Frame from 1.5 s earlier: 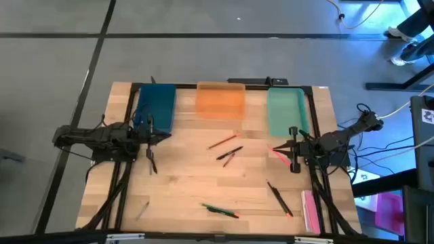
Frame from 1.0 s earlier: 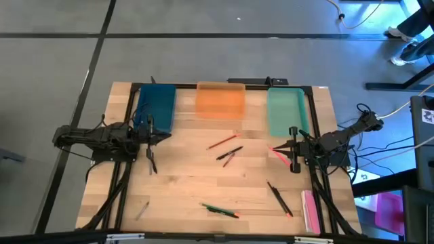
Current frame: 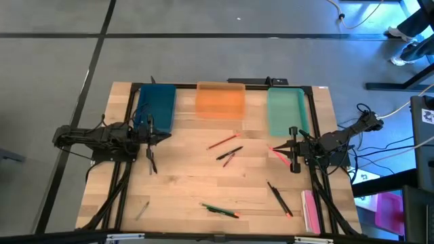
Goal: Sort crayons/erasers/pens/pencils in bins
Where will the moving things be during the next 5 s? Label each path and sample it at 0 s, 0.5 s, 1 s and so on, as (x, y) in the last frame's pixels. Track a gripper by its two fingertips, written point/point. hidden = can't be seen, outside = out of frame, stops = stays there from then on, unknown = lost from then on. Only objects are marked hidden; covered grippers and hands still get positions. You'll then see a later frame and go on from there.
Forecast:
robot's left gripper: (172, 136)/(172, 136) (172, 136)/(172, 136) (166, 124)/(166, 124) (173, 120)/(173, 120) (183, 120)/(183, 120) (185, 135)/(185, 135) (168, 155)/(168, 155) (157, 163)/(160, 163) (152, 172)/(156, 171) stops
robot's right gripper: (273, 150)/(273, 149) (278, 144)/(278, 143) (281, 133)/(281, 132) (284, 128)/(285, 126) (281, 128)/(281, 127) (275, 135)/(276, 134) (275, 135)/(275, 134) (275, 135)/(275, 134) (275, 134)/(275, 133) (275, 129)/(275, 128) (269, 131)/(269, 130)

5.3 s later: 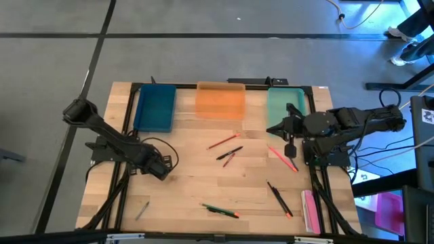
black pen: hidden hidden hidden hidden hidden (161, 161) (168, 161) (176, 144) (170, 124) (158, 114) (155, 113)
robot's left gripper: (153, 169)/(157, 169) (153, 169)/(157, 168) (154, 169)/(158, 168) (155, 169)/(157, 169) (157, 169)/(158, 169) (160, 171)/(161, 170) (165, 171)/(166, 171) (175, 155)/(176, 155) (173, 129)/(173, 129) (155, 116)/(155, 116) (151, 117)/(152, 117)
robot's right gripper: (267, 132)/(267, 130) (266, 131)/(266, 130) (266, 131)/(266, 130) (266, 131)/(266, 130) (266, 131)/(266, 130) (266, 131)/(266, 130) (266, 131)/(266, 130) (266, 131)/(266, 129) (267, 122)/(267, 121) (267, 118)/(267, 117) (267, 117)/(267, 116)

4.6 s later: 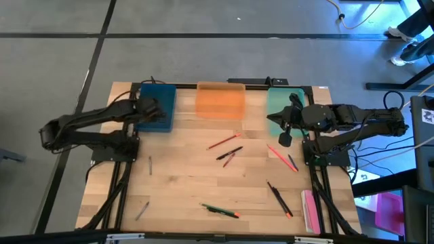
robot's left gripper: (154, 115)/(154, 115) (151, 118)/(152, 118) (151, 121)/(152, 122) (153, 120)/(155, 121) (153, 113)/(156, 114) (177, 113)/(179, 115) (187, 137)/(188, 140) stops
robot's right gripper: (267, 117)/(267, 116) (267, 117)/(268, 116) (267, 117)/(268, 116) (267, 117)/(268, 116) (267, 117)/(268, 116) (262, 129)/(262, 128) (252, 132)/(252, 131) (245, 136)/(244, 131) (240, 140)/(239, 135) (238, 138)/(237, 134) (238, 137)/(237, 133)

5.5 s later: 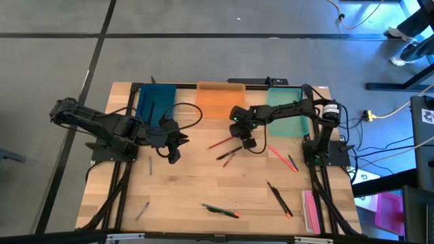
red pencil: (223, 141) (222, 140) (222, 139) (219, 119) (218, 107) stops
robot's left gripper: (188, 137)/(189, 140) (188, 137)/(189, 140) (188, 137)/(189, 140) (188, 136)/(189, 139) (187, 122)/(188, 125) (187, 122)/(189, 124) (187, 122)/(189, 124) (188, 126)/(189, 129) (189, 128)/(190, 131) (196, 136)/(196, 140) (196, 136)/(197, 139)
robot's right gripper: (238, 138)/(237, 135) (238, 138)/(238, 136) (237, 139)/(237, 138) (230, 115)/(230, 113) (233, 110)/(233, 108) (234, 110)/(234, 108) (235, 109)/(236, 105) (247, 117)/(247, 112) (274, 148)/(276, 144) (287, 165)/(289, 162) (286, 167)/(289, 164)

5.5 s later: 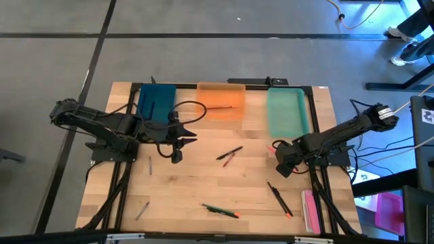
pink pencil: (282, 158) (281, 159) (280, 160) (279, 161) (279, 161) (279, 161) (279, 161) (279, 161) (278, 162) (277, 164) (270, 162)
robot's right gripper: (285, 166)/(288, 163) (283, 168)/(286, 165) (283, 168)/(286, 165) (288, 172)/(290, 170) (290, 174)/(291, 172) (289, 174)/(291, 172) (288, 173)/(290, 171) (289, 174)/(291, 171) (289, 174)/(291, 172) (289, 174)/(290, 172) (279, 174)/(280, 172)

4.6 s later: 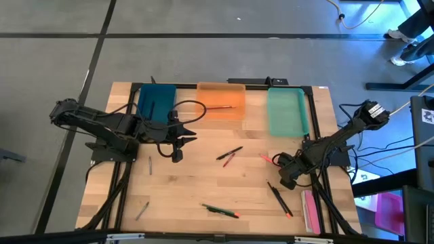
pink pencil: (277, 164) (269, 161) (248, 135) (228, 108) (222, 100) stops
robot's left gripper: (196, 135)/(197, 138) (196, 135)/(196, 138) (196, 133)/(196, 136) (191, 111)/(193, 114) (188, 99)/(190, 102) (187, 98)/(190, 100) (188, 99)/(190, 102) (192, 116)/(193, 119) (194, 131)/(194, 134) stops
robot's right gripper: (289, 174)/(290, 172) (276, 171)/(277, 169) (257, 138)/(257, 137) (235, 106)/(235, 105) (236, 104)/(237, 103) (235, 106)/(235, 103) (239, 103)/(239, 99) (260, 112)/(262, 108) (284, 146)/(287, 144) (289, 159)/(293, 156) (292, 161)/(296, 159)

